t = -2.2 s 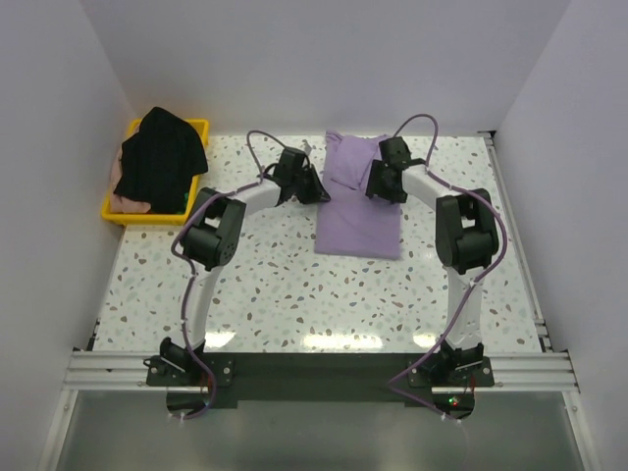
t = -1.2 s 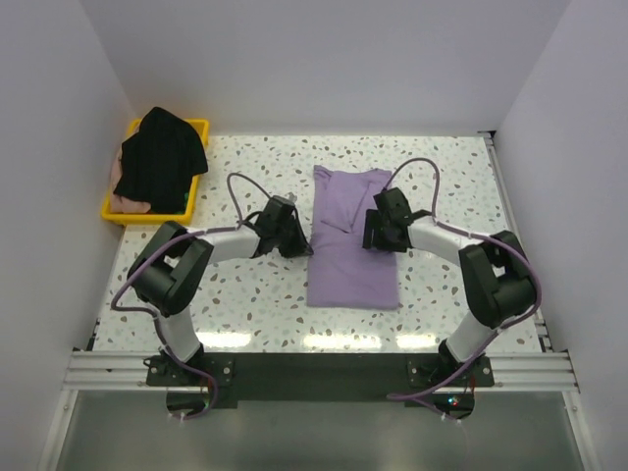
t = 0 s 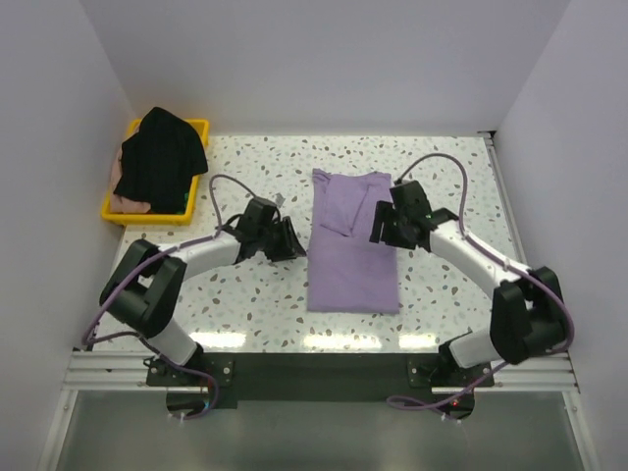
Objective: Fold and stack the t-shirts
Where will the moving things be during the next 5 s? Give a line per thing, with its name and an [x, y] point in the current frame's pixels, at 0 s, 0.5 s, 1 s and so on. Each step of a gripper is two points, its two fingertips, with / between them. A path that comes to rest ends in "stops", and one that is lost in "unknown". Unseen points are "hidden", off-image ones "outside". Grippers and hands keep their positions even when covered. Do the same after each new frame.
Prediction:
purple t-shirt: [353, 244] [353, 244] [353, 244] [353, 244] [353, 244] [351, 247] [348, 250] [347, 246] [346, 243] [350, 233] [339, 218]
robot's left gripper: [296, 255]/[305, 253] [294, 304]/[305, 302] [300, 307]/[310, 305] [305, 309]/[314, 307] [310, 308]/[317, 306] [309, 307]/[309, 307] [305, 323]/[305, 323] [305, 317]/[305, 317] [317, 251]/[317, 251] [323, 201]/[323, 201] [299, 183]/[310, 176]
robot's right gripper: [371, 239]/[392, 243] [384, 290]/[403, 298] [383, 306]/[397, 315] [389, 307]/[400, 316] [389, 308]/[396, 314] [390, 311]/[390, 311] [389, 322]/[389, 322] [394, 319]/[394, 319] [386, 268]/[386, 268] [389, 204]/[389, 204] [370, 182]/[383, 190]

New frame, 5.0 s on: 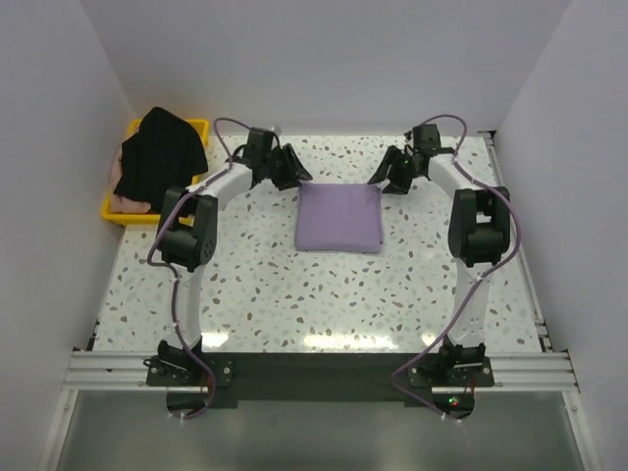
purple t-shirt: [339, 218] [339, 218] [339, 218] [338, 216] [337, 216] [337, 215] [385, 224] [456, 258] [474, 285] [476, 291] [476, 291]
robot's left gripper: [301, 183]/[311, 177] [302, 173]/[304, 172] [312, 186]/[312, 186] [306, 183]/[309, 182] [303, 166]/[310, 162] [293, 182]/[300, 178] [282, 182]/[290, 180] [294, 196]/[301, 194] [296, 202]/[303, 201] [295, 205]/[302, 203] [292, 217]/[300, 215]
robot's right gripper: [370, 183]/[383, 190] [368, 178]/[380, 183] [351, 192]/[361, 196] [367, 186]/[379, 193] [367, 207]/[382, 213] [365, 215]/[365, 215] [420, 231]/[421, 231] [481, 284]/[481, 285] [496, 309]/[496, 310] [486, 273]/[504, 305] [435, 246]/[460, 269]

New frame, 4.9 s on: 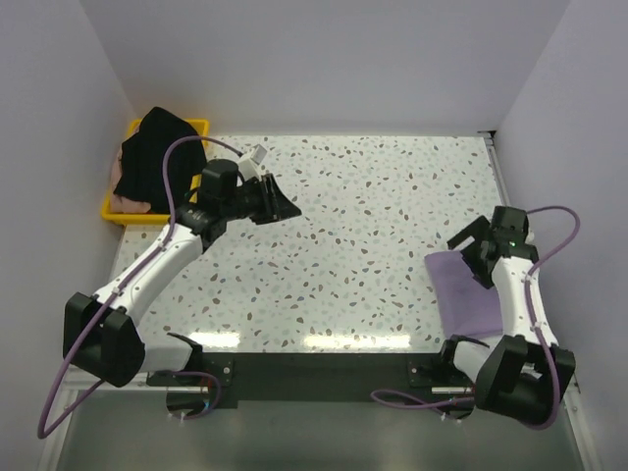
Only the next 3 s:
robot's left gripper: [293, 213]/[300, 212] [293, 217]/[300, 216] [292, 218]/[300, 217] [292, 219]/[299, 217] [289, 216]/[297, 215] [266, 210]/[277, 211] [254, 220]/[266, 221]
robot's right gripper: [452, 248]/[474, 275] [430, 246]/[452, 269] [440, 232]/[459, 256] [436, 237]/[459, 260] [436, 235]/[461, 256] [356, 217]/[389, 221] [346, 216]/[379, 216]

